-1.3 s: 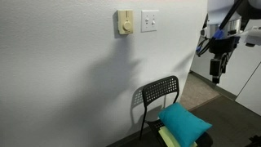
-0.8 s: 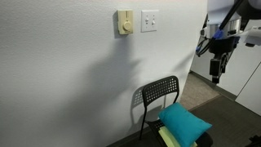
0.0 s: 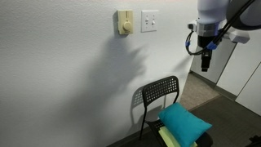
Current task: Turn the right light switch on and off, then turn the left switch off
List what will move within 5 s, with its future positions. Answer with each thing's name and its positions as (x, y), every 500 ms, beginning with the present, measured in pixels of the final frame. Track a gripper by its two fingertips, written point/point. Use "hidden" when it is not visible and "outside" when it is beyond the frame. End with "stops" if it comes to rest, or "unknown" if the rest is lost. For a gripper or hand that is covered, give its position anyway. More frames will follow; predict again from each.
gripper: (205, 58)/(204, 71) (193, 47)/(195, 60) (188, 44)/(193, 58) (173, 40)/(181, 53) (167, 39)/(175, 51) (164, 36)/(172, 49) (166, 34)/(174, 48) (174, 30)/(183, 42) (167, 27)/(177, 38) (157, 30)/(167, 41) (154, 26)/(163, 37)

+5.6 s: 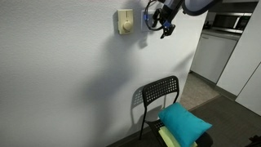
gripper: (154, 27)/(162, 38) (155, 22)/(162, 33) (156, 20)/(164, 31) (154, 13)/(162, 24) (158, 14)/(166, 25) (157, 21)/(165, 30) (155, 23)/(162, 33) (154, 20)/(161, 30) (154, 15)/(160, 25) (154, 17)/(161, 27) (154, 22)/(160, 31)

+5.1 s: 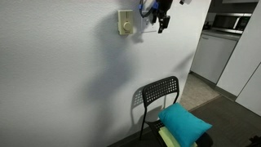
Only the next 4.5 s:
gripper: (154, 23)/(160, 32) (154, 23)/(160, 32) (148, 24)/(155, 34) (141, 20)/(149, 31) (143, 19)/(151, 29) (145, 19)/(152, 29) (147, 19)/(154, 29) (147, 23)/(154, 33) (148, 23)/(154, 33) (154, 26)/(160, 35)

